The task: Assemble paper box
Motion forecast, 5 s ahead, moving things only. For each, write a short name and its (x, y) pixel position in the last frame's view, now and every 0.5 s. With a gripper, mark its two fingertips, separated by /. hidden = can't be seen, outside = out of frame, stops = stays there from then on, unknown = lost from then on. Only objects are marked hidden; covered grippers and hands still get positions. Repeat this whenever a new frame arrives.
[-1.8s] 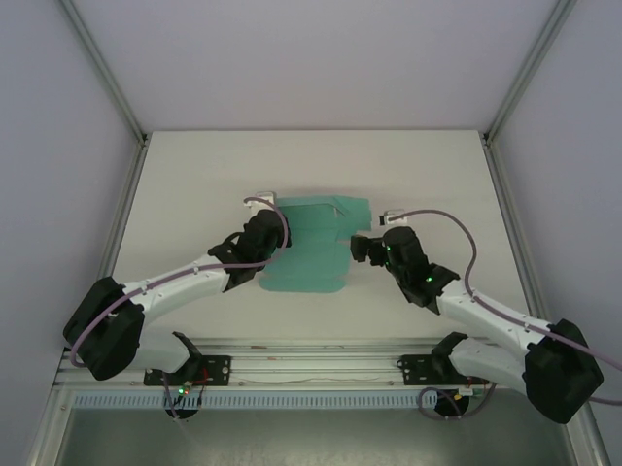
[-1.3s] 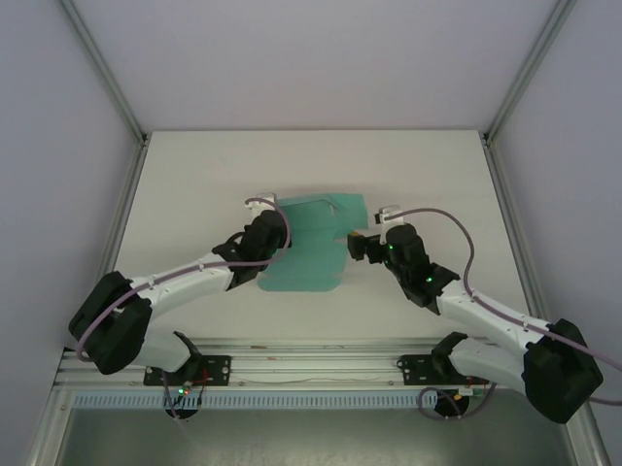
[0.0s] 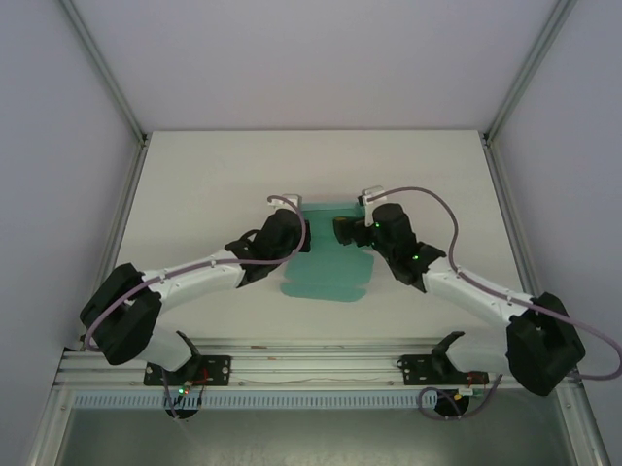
teal paper box: (329, 250) (326, 248) (319, 256) (315, 254) (322, 249) (323, 251) (323, 254) (315, 245) (314, 239) (313, 233) (312, 230)
robot's left gripper: (308, 223)/(309, 223) (298, 221)/(300, 221) (304, 230)/(305, 230) (293, 228)/(295, 228) (297, 225)/(299, 225) (295, 223)/(297, 223) (305, 226)/(306, 226) (310, 215)/(311, 215) (320, 205)/(321, 205) (290, 202)/(291, 202) (287, 207)/(288, 207)
robot's right gripper: (333, 223)/(364, 204) (368, 235)/(403, 223) (373, 242)/(401, 234) (357, 241)/(380, 231) (353, 238)/(377, 224) (360, 243)/(383, 225) (358, 234)/(361, 231) (342, 240)/(342, 240) (337, 232)/(340, 223) (366, 236)/(396, 218) (351, 233)/(379, 217)

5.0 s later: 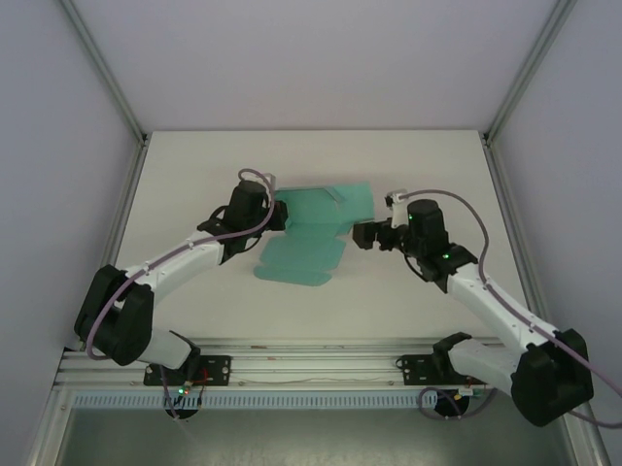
teal paper box: (312, 230) (315, 233) (315, 235) (309, 245) (308, 249) (305, 251) (309, 250) (315, 249) (323, 251) (329, 250) (333, 252)
robot's left gripper: (287, 207)/(288, 207) (295, 213)/(296, 213) (291, 215)/(293, 215) (284, 222)/(286, 222) (288, 220)/(289, 220) (287, 220)/(288, 220) (287, 220)/(289, 220) (289, 228)/(290, 228) (295, 232)/(296, 232) (298, 229)/(300, 229) (304, 231)/(306, 232)
robot's right gripper: (350, 232)/(378, 216) (335, 226)/(364, 211) (336, 221)/(369, 207) (384, 214)/(421, 207) (368, 226)/(392, 221) (349, 238)/(359, 225) (324, 239)/(334, 225) (326, 236)/(334, 231) (337, 232)/(338, 232) (341, 226)/(343, 225) (346, 233)/(349, 232)

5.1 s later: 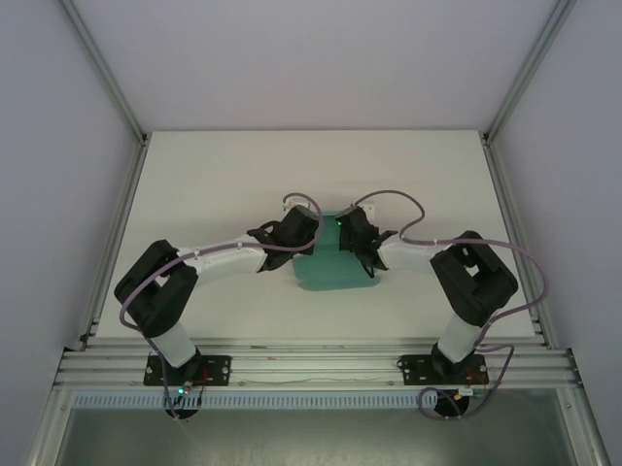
teal paper box: (333, 252) (335, 251) (332, 253) (326, 253) (322, 252) (318, 250) (318, 248) (318, 246) (318, 240) (318, 233) (317, 226)
robot's left gripper: (305, 231)/(306, 232) (306, 231)/(308, 231) (303, 231)/(304, 231) (302, 230)/(304, 230) (307, 242)/(308, 243) (306, 234)/(307, 235) (307, 216)/(321, 237) (293, 178)/(324, 199) (222, 209)/(259, 211) (220, 228)/(256, 228) (224, 229)/(259, 229)
robot's right gripper: (346, 233)/(348, 233) (350, 231)/(351, 231) (341, 229)/(360, 224) (345, 226)/(378, 218) (384, 228)/(421, 230) (391, 234)/(427, 237) (392, 235)/(428, 237) (361, 235)/(388, 218) (315, 212)/(323, 185) (301, 230)/(299, 212) (307, 232)/(307, 226)

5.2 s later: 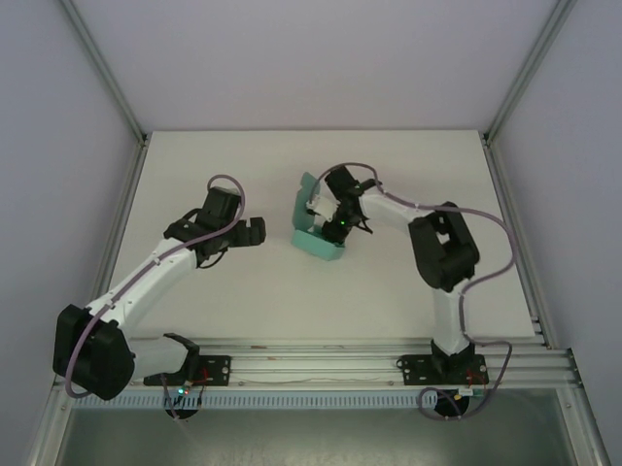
teal paper box: (317, 223) (316, 219) (327, 215) (330, 213) (336, 206) (342, 199) (343, 204) (341, 207) stops
robot's left gripper: (225, 228)/(260, 227) (228, 227)/(263, 227) (237, 224)/(271, 222) (279, 199)/(304, 207) (304, 195)/(312, 201) (308, 188)/(309, 189) (312, 197)/(312, 198) stops
robot's right gripper: (320, 235)/(321, 233) (346, 225)/(348, 224) (349, 227)/(365, 222) (371, 220)/(401, 219) (369, 228)/(397, 228) (384, 219)/(413, 220) (387, 207)/(398, 212) (379, 208)/(387, 211) (388, 206)/(398, 211) (369, 213)/(373, 215) (353, 221)/(361, 219)

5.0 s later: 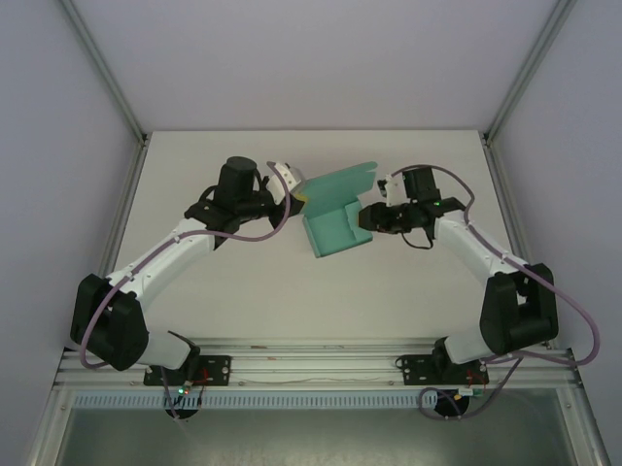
teal paper box: (336, 208) (339, 209) (341, 207) (343, 203) (343, 201) (341, 204) (343, 203) (341, 202) (340, 206) (334, 224) (329, 242)
robot's left gripper: (309, 198)/(309, 199) (310, 201)/(311, 202) (316, 197)/(316, 198) (316, 198)/(316, 198) (316, 197)/(317, 198) (315, 199)/(316, 200) (316, 199)/(317, 200) (314, 198)/(315, 199) (315, 199)/(316, 200) (313, 207)/(313, 208) (307, 227)/(307, 228)
robot's right gripper: (353, 221)/(361, 219) (356, 223)/(357, 223) (363, 214)/(364, 213) (359, 214)/(363, 213) (364, 209)/(370, 207) (361, 217)/(372, 212) (364, 214)/(368, 212) (360, 211)/(361, 210) (357, 215)/(368, 208) (348, 222)/(377, 202) (361, 230)/(386, 208)

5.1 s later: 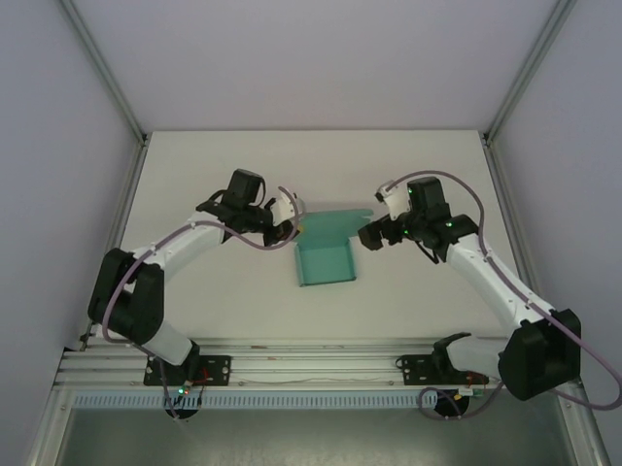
teal paper box: (328, 246) (329, 249) (327, 242) (329, 239) (331, 238) (331, 236) (334, 215) (331, 218) (327, 221) (324, 230) (321, 238)
robot's left gripper: (305, 228)/(306, 229) (310, 229)/(310, 230) (310, 228)/(310, 230) (299, 210)/(303, 242) (300, 206)/(303, 221) (302, 209)/(303, 214) (307, 196)/(308, 196) (311, 192)/(312, 192) (309, 205)/(309, 206) (300, 224)/(315, 226) (264, 219)/(297, 219)
robot's right gripper: (358, 234)/(381, 209) (355, 235)/(367, 210) (360, 234)/(361, 231) (361, 233)/(361, 233) (361, 226)/(361, 225) (360, 222)/(360, 222) (358, 204)/(358, 204) (346, 204)/(346, 204) (343, 216)/(343, 216) (342, 230)/(343, 230) (342, 233)/(343, 233)

